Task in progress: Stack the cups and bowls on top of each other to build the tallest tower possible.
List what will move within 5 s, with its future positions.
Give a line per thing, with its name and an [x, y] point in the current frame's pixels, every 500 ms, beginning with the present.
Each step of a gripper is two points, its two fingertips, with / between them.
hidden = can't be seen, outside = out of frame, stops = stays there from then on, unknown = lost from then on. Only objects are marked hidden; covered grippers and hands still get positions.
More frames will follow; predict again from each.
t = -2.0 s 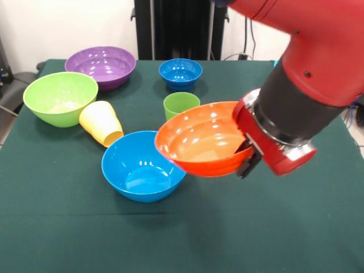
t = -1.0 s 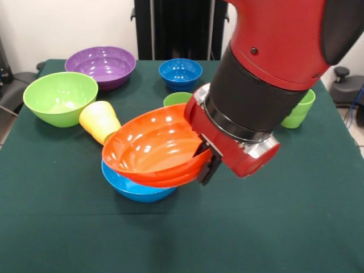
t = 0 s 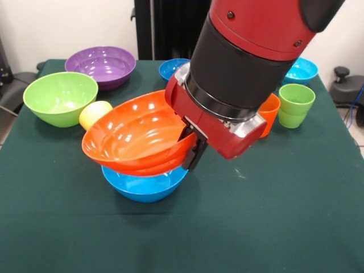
orange bowl: [140, 133] [128, 131] [114, 128] [114, 135] [123, 155] [125, 149] [121, 153] [137, 160] stops
gripper: [181, 166]/[181, 166] [169, 165]/[169, 165] [153, 162]/[153, 162] [153, 171]/[153, 171] [161, 190]/[161, 190] [161, 182]/[161, 182] [150, 173]/[136, 155] [150, 178]/[133, 157] [155, 176]/[138, 156] [182, 168]/[162, 147] [181, 152]/[161, 130]

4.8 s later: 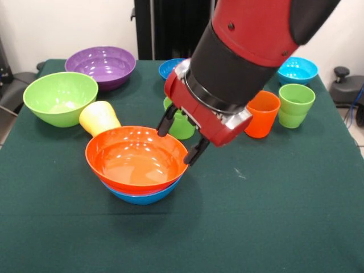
gripper: [183, 162]/[164, 140] [177, 133]/[158, 112] [178, 86]/[160, 66] [166, 67]/[145, 51] [147, 76]/[126, 61] [127, 87]/[108, 73] [109, 91]/[91, 79] [110, 95]/[92, 84] [105, 109]/[101, 106] [106, 108]/[106, 108] [115, 99]/[98, 91]

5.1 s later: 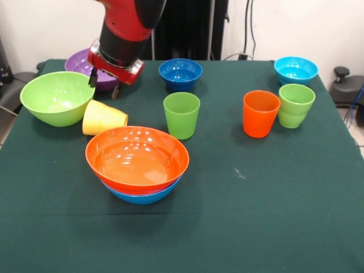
green bowl: [58, 98] [58, 98] [58, 93] [52, 92] [38, 100] [19, 109] stops
gripper: [114, 98]/[97, 89] [111, 96]/[94, 87] [111, 110]/[94, 101] [97, 111]/[97, 111] [89, 101]/[89, 101] [81, 82]/[70, 75] [80, 82]/[63, 72] [82, 87]/[65, 78] [74, 98]/[58, 89] [61, 109]/[43, 100] [40, 126]/[23, 116]

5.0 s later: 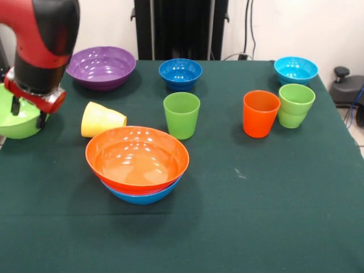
green bowl: [17, 109] [13, 104] [0, 115] [3, 106] [21, 86] [38, 58] [53, 48] [77, 57] [102, 64] [117, 75] [145, 145]
gripper: [40, 126]/[23, 116] [29, 142]/[12, 132] [11, 139]/[10, 138] [18, 130]/[18, 130] [54, 110]/[54, 110] [73, 79]/[73, 79] [90, 73]/[90, 73] [116, 81]/[116, 81] [144, 86]/[144, 86] [159, 98]/[159, 98] [178, 112]/[153, 103]

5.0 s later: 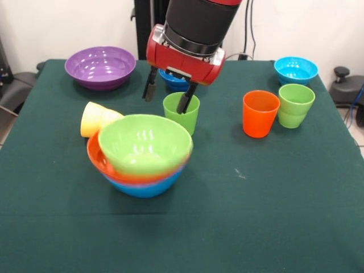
gripper: [178, 112]/[153, 103] [177, 111]/[153, 102] [171, 103]/[146, 93] [145, 92]/[121, 81] [115, 88]/[93, 77] [108, 84]/[87, 73] [116, 83]/[97, 73] [118, 79]/[100, 69] [114, 83]/[97, 74] [119, 90]/[103, 82] [121, 94]/[105, 86]

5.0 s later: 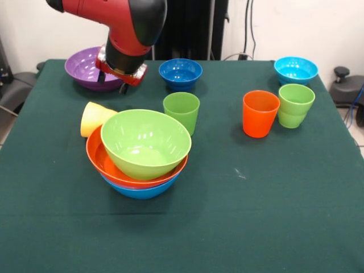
purple bowl: [101, 68] [101, 68] [101, 68] [101, 68] [100, 67] [98, 63] [95, 63] [83, 73] [79, 75] stops
gripper: [121, 93]/[105, 86] [117, 89]/[101, 81] [111, 73]/[95, 64] [109, 66]/[93, 57] [109, 78]/[94, 70] [113, 86]/[98, 78] [121, 84]/[106, 76] [131, 73]/[117, 65] [134, 70]/[120, 63] [132, 69]/[118, 61] [129, 67]/[115, 59]

